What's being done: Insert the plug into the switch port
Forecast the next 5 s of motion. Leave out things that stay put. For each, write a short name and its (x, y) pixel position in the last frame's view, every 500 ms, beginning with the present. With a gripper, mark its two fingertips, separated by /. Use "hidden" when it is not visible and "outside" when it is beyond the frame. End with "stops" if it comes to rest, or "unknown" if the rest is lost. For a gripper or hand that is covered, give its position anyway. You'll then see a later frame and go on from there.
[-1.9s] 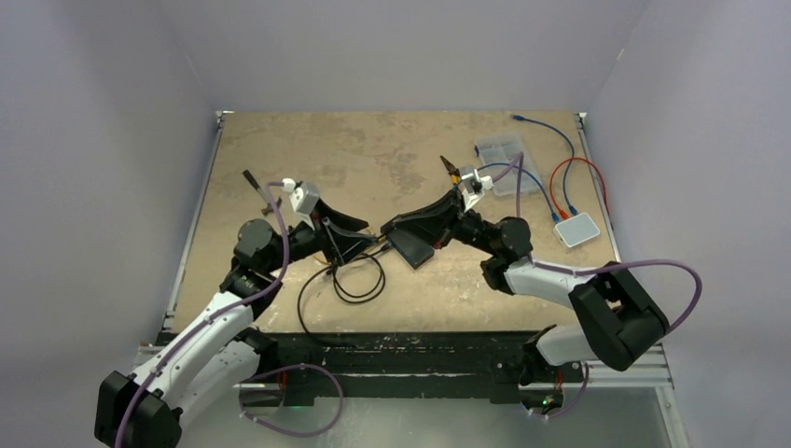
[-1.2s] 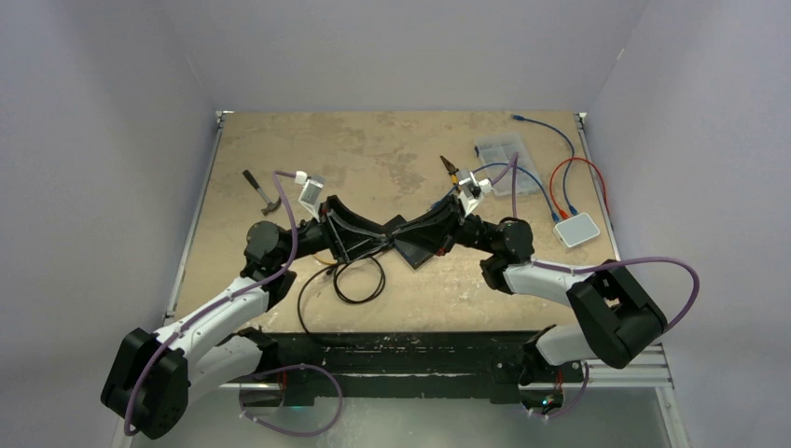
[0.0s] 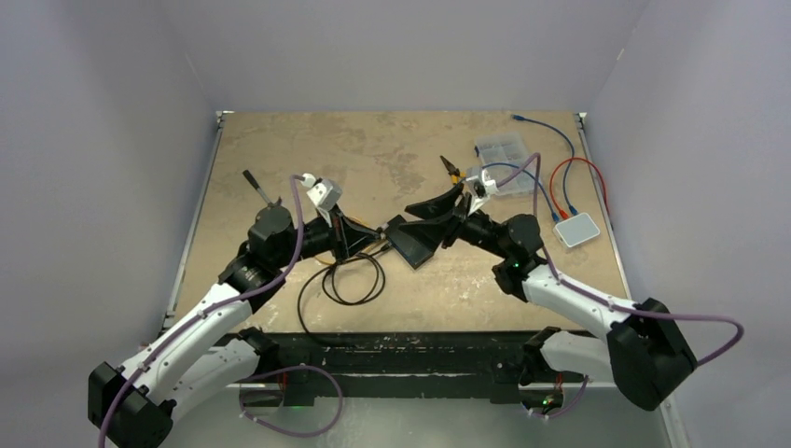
black network switch: (407, 241) (407, 241) (405, 241) (400, 241) (399, 242) (398, 246) (396, 252) stops
coiled black cable with plug: (342, 285) (333, 292) (331, 294) (329, 296) (328, 296) (326, 299) (323, 301) (323, 300) stops
yellow ethernet cable: (344, 240) (344, 240) (342, 239) (339, 236) (338, 237) (335, 241) (330, 253) (329, 256) stops
robot's left gripper: (378, 234)/(379, 235) (357, 249)/(359, 250) (361, 252)/(362, 253) (364, 264)/(365, 265) (365, 268)/(367, 269) (373, 278)/(374, 279) (377, 274)/(378, 275) (377, 271)/(378, 272) stops
robot's right gripper: (401, 223)/(406, 206) (414, 234)/(442, 221) (408, 260)/(436, 247) (398, 268)/(425, 252) (399, 264)/(421, 251) (400, 266)/(420, 254) stops

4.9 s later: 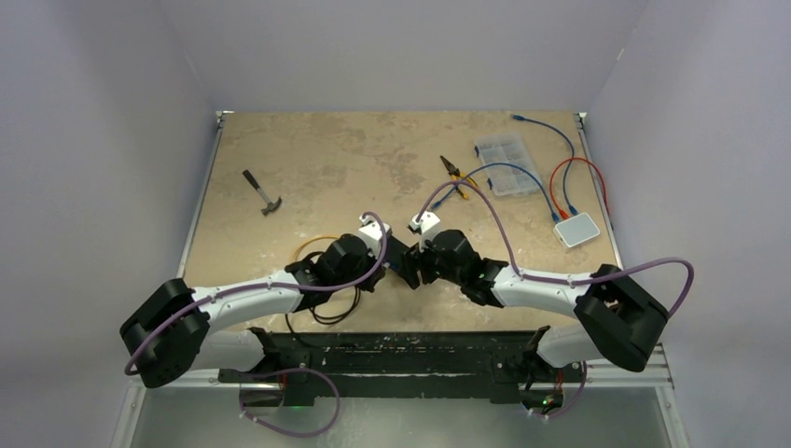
robot's right gripper: (398, 272)/(416, 257) (395, 269)/(413, 254) (394, 271)/(410, 255) (391, 274)/(406, 257) (392, 279)/(406, 262) (395, 283)/(410, 267) (389, 268)/(407, 249) (396, 255)/(412, 243) (398, 254)/(403, 251) (395, 244)/(396, 244) (395, 247)/(399, 243)

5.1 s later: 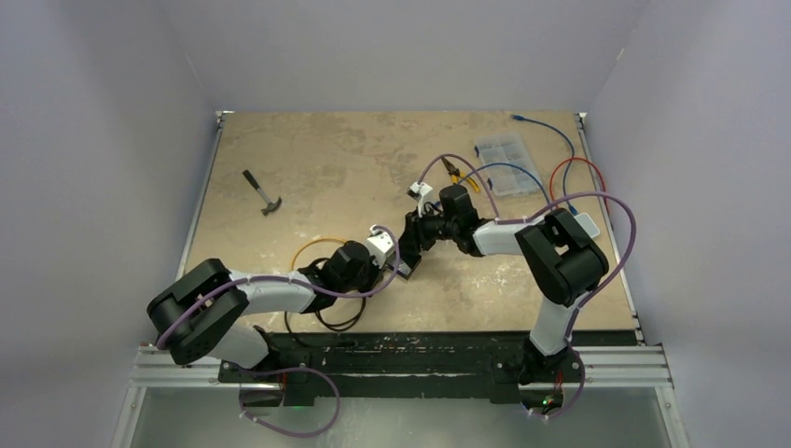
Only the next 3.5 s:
black network switch: (395, 252) (393, 252) (390, 250) (387, 246) (389, 236) (391, 226) stops
coiled black cable with plug: (330, 301) (330, 301) (331, 301) (332, 300) (335, 292) (337, 284) stops
yellow ethernet cable: (328, 262) (328, 262) (326, 263) (325, 263) (327, 250) (329, 238) stops
robot's left gripper: (381, 275)/(382, 276) (381, 275)/(382, 276) (380, 269)/(381, 270) (375, 265)/(377, 266) (378, 261)/(380, 262) (379, 236)/(387, 240) (336, 209)/(369, 219) (256, 210)/(298, 211)
robot's right gripper: (394, 247)/(399, 242) (389, 247)/(393, 243) (383, 248)/(387, 243) (385, 248)/(389, 242) (394, 245)/(398, 240) (419, 216)/(435, 210) (485, 174)/(523, 170) (555, 195)/(600, 200)

